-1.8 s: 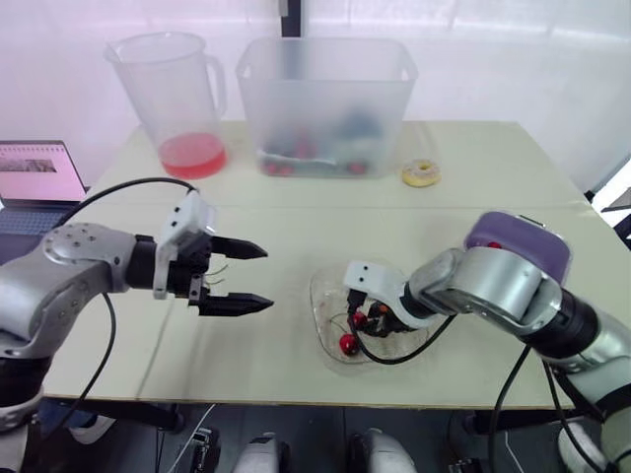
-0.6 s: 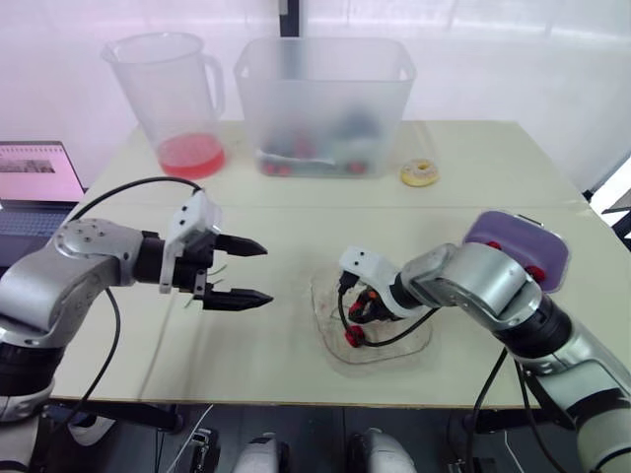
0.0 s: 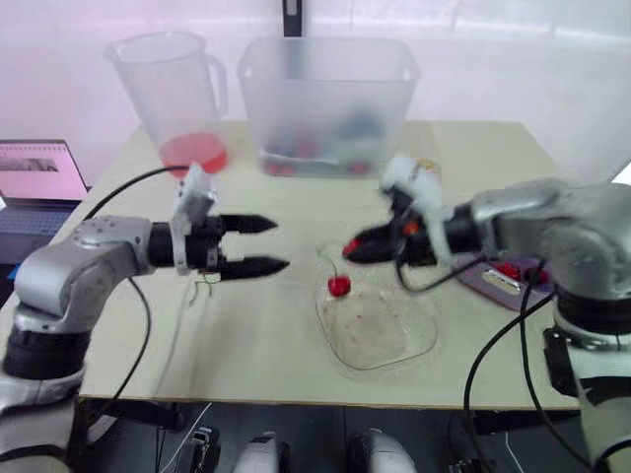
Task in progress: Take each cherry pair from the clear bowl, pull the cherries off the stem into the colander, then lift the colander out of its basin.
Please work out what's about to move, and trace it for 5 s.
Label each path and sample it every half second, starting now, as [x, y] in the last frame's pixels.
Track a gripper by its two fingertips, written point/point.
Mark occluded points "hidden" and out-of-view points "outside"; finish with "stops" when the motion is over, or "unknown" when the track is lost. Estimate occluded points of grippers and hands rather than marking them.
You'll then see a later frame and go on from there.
red cherry: [353, 249] [366, 143] [358, 137] [351, 135] [345, 152] [341, 189] [339, 228] [340, 232] [346, 280] [485, 227] [519, 240]
red cherry: [339, 286] [346, 163] [336, 160] [327, 161] [321, 172] [315, 200] [311, 233] [312, 235] [314, 239] [311, 236] [313, 232]
green forked cherry stem: [329, 254] [344, 131] [341, 126] [339, 124] [336, 136] [335, 168] [337, 206] [338, 209] [337, 216] [331, 211] [331, 207]
left gripper: [277, 225]/[290, 263] [301, 129]/[329, 143] [323, 116]/[338, 123] [341, 108]/[344, 110] [341, 121]/[344, 123] [344, 155]/[347, 157] [349, 195]/[352, 198] [349, 198]/[352, 201] [351, 203]/[354, 206] [345, 197]/[348, 200] [343, 194]/[346, 197]
right gripper: [353, 238]/[343, 256] [373, 130]/[352, 147] [365, 125]/[344, 140] [364, 122]/[342, 137] [392, 130]/[364, 154] [384, 167]/[363, 194] [345, 216]/[334, 235] [343, 222]/[327, 234] [347, 268]/[335, 282] [481, 219]/[473, 229] [514, 233]/[507, 239]

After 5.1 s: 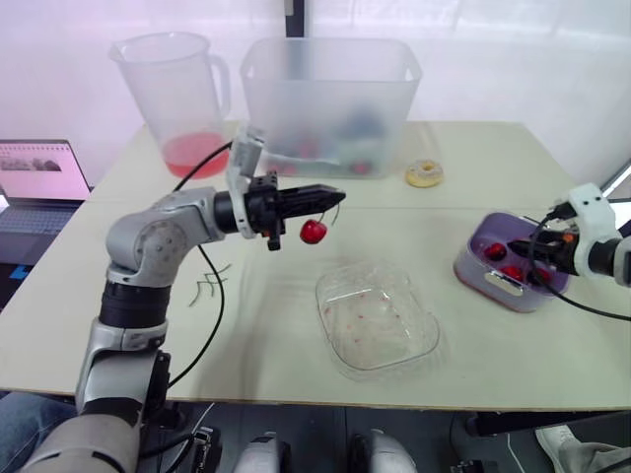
red cherry: [520, 248] hidden hidden hidden hidden hidden hidden hidden [524, 262] stops
red cherry: [314, 232] [326, 223] [338, 214] [342, 207] [339, 207] [347, 246] [424, 250] [486, 253] [488, 257] stops
green forked cherry stem: [331, 207] [344, 197] [356, 187] [363, 182] [360, 181] [364, 183] [344, 188] [321, 196] [284, 217] [234, 254] [198, 283]
left gripper: [343, 193]/[346, 196] [356, 181]/[359, 184] [368, 170]/[371, 173] [377, 163]/[380, 166] [374, 161]/[377, 164] [383, 158]/[385, 161] [361, 165]/[363, 168] [335, 175]/[337, 178] [295, 199]/[298, 202] [241, 237]/[244, 240] [216, 262]/[218, 271]
right gripper: [514, 241]/[507, 246] [449, 222]/[435, 233] [384, 203]/[363, 221] [328, 198]/[322, 209] [325, 199]/[319, 208] [331, 239]/[326, 252] [417, 243]/[410, 254] [475, 239]/[468, 253] [424, 205]/[424, 244] [384, 192]/[385, 240] [386, 198]/[384, 245]

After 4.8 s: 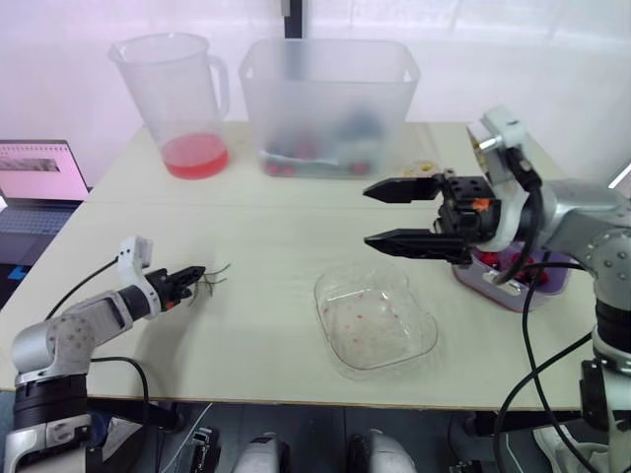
red cherry: [489, 260] [489, 260] [489, 261] [489, 261] [489, 261] [490, 260] [489, 258] [496, 241] [503, 224] [510, 217] [513, 216]
purple colander: [512, 259] [512, 259] [512, 259] [512, 259] [512, 259] [512, 259] [510, 257] [515, 242] [520, 227] [526, 225] [529, 229]
left gripper: [203, 267]/[205, 270] [235, 255]/[237, 272] [267, 243]/[269, 273] [299, 232]/[302, 275] [287, 235]/[299, 281] [286, 241]/[302, 290] [289, 233]/[305, 286] [295, 226]/[310, 279] [300, 219]/[315, 273] [303, 216]/[317, 268] [304, 215]/[318, 266]
right gripper: [363, 192]/[364, 239] [420, 208]/[413, 253] [477, 224]/[462, 266] [534, 239]/[512, 280] [516, 268]/[493, 298] [506, 274]/[494, 293] [503, 280]/[497, 291] [508, 267]/[502, 278] [513, 254]/[507, 264] [516, 250]/[510, 260] [516, 250]/[510, 260]

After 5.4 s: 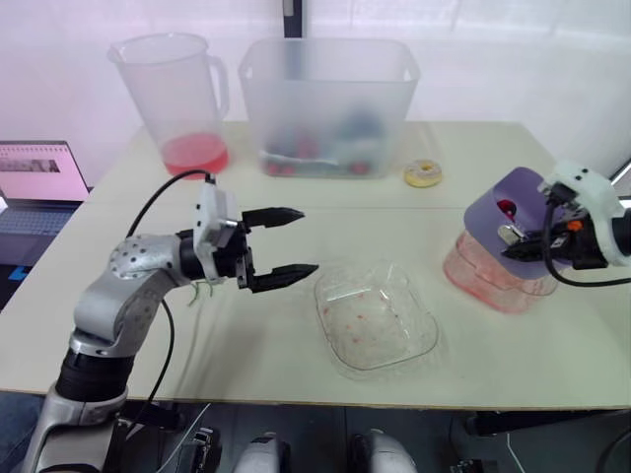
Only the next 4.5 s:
red cherry: hidden [520, 216] [522, 213] [530, 212] hidden hidden hidden [401, 217] stops
red cherry: [508, 213] [515, 219] [516, 218] [520, 218] [449, 217] [377, 219] [380, 228] [382, 236] stops
purple colander: [522, 223] [526, 225] [525, 222] [528, 218] [457, 211] [386, 207] [388, 216] [389, 224] stops
left gripper: [305, 215]/[319, 266] [304, 213]/[319, 264] [301, 210]/[318, 258] [291, 185]/[313, 229] [266, 206]/[294, 244] [242, 231]/[275, 264] [237, 221]/[270, 253] [230, 217]/[262, 248] [214, 238]/[243, 266] [198, 258]/[223, 285]
right gripper: [508, 244]/[501, 253] [510, 246]/[503, 255] [509, 243]/[502, 252] [517, 244]/[510, 254] [456, 236]/[451, 247] [400, 219]/[396, 232] [436, 169]/[428, 195] [473, 138]/[460, 174] [515, 181]/[491, 213] [557, 224]/[522, 253]

